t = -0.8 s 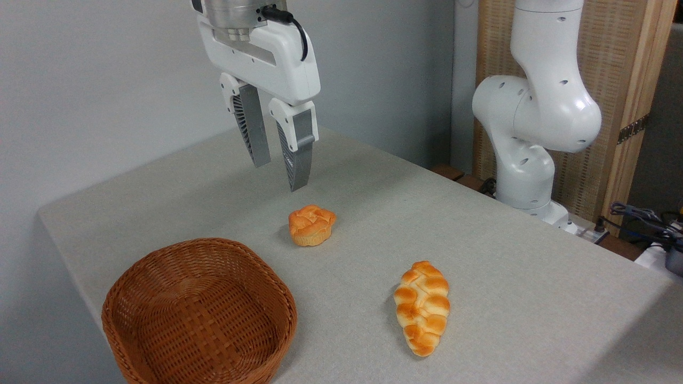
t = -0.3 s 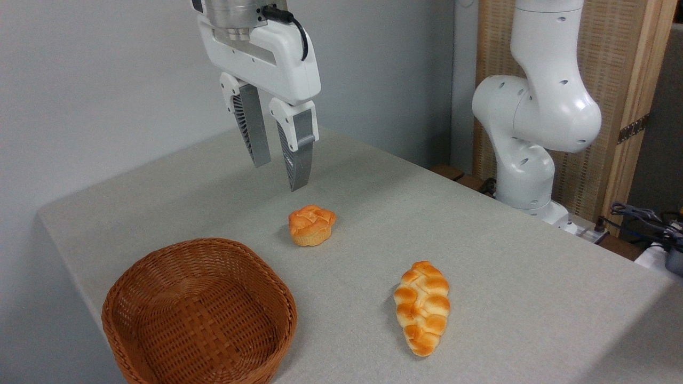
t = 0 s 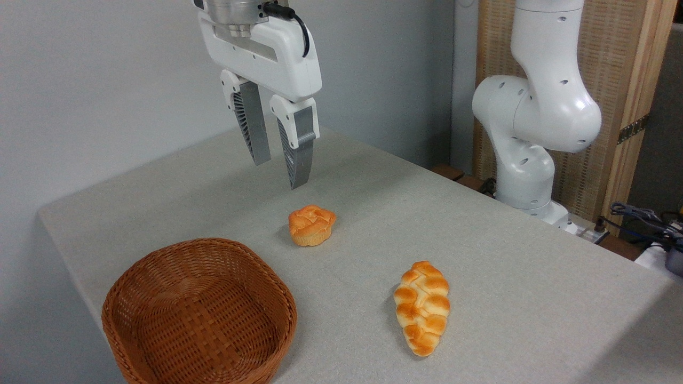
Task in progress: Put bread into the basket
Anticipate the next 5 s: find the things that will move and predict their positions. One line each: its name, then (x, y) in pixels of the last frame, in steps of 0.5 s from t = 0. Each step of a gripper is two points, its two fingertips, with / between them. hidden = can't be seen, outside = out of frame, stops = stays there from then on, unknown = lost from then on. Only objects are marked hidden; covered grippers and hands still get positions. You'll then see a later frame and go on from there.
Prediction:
small round bread roll: (312, 225) (312, 225) (312, 225) (312, 225) (312, 225) (312, 225) (310, 225) (309, 224) (307, 219) (295, 213) (246, 211)
white gripper with gray fingers: (263, 162)/(299, 186) (274, 163)/(309, 187) (281, 172)/(306, 196) (285, 188)/(308, 214) (301, 198)/(319, 225) (304, 206)/(320, 231) (304, 209)/(318, 232) (304, 210)/(316, 231) (301, 205)/(313, 222) (289, 199)/(300, 213) (240, 195)/(254, 210)

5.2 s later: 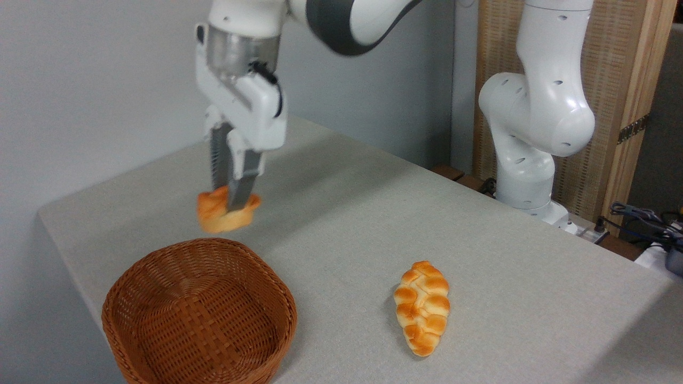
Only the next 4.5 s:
small round bread roll: (226, 210) (196, 263) (193, 284) (188, 301) (189, 308) stops
white gripper with gray fingers: (221, 193)/(236, 209) (192, 246)/(203, 263) (192, 268)/(197, 287) (186, 266)/(193, 292) (185, 253)/(197, 282) (187, 223)/(210, 247) (226, 182)/(259, 201) (242, 173)/(279, 192) (250, 163)/(288, 183) (253, 162)/(290, 181)

